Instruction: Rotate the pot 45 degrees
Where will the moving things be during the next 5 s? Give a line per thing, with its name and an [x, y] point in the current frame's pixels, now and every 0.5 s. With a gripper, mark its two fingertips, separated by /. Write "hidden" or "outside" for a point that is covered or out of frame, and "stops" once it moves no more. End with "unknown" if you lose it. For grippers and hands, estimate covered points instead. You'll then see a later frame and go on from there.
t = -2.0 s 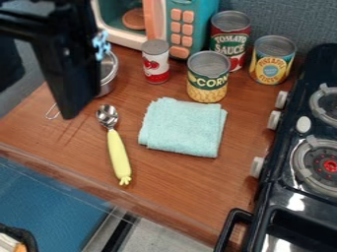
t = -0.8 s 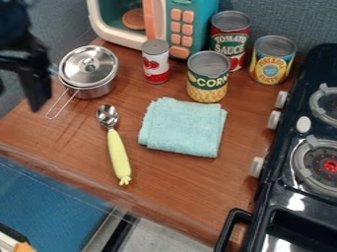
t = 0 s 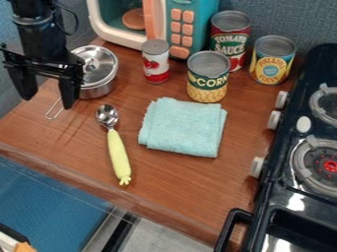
steel pot with wire handle: [86, 83] [86, 83] [87, 83] [87, 83] [89, 83] [93, 84] [95, 87] [90, 89] [79, 91] [74, 94] [73, 100]
round steel lid: [88, 65] [88, 65] [88, 65] [88, 65] [90, 65] [94, 66] [96, 70] [91, 71] [78, 70] [73, 71] [72, 79]
black robot gripper: [27, 99]/[68, 108] [35, 101]/[72, 109] [41, 109]/[76, 117] [49, 113]/[81, 122] [56, 117]/[82, 124] [60, 119]/[75, 124] [62, 123]/[76, 128] [51, 117]/[67, 122] [39, 123]/[55, 128] [34, 132]/[50, 137] [29, 135]/[46, 141]

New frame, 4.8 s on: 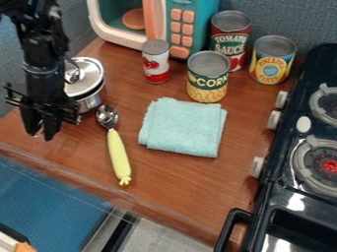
steel pot with wire handle: [75, 98] [69, 102] [60, 107] [52, 110] [58, 109] [58, 108] [48, 109] [41, 106] [46, 100] [58, 94] [65, 94]
round steel lid: [74, 77] [68, 82] [59, 86] [51, 89] [57, 89] [54, 90] [34, 90] [27, 87] [32, 83] [44, 79] [53, 77]
black robot gripper: [32, 134]/[48, 139] [25, 138]/[41, 143] [14, 142]/[30, 147] [4, 146]/[21, 151] [21, 147]/[40, 152] [52, 142]/[72, 143] [66, 140]/[84, 138] [62, 137]/[79, 135] [69, 126]/[85, 124] [84, 117]/[100, 114] [94, 117]/[112, 114]

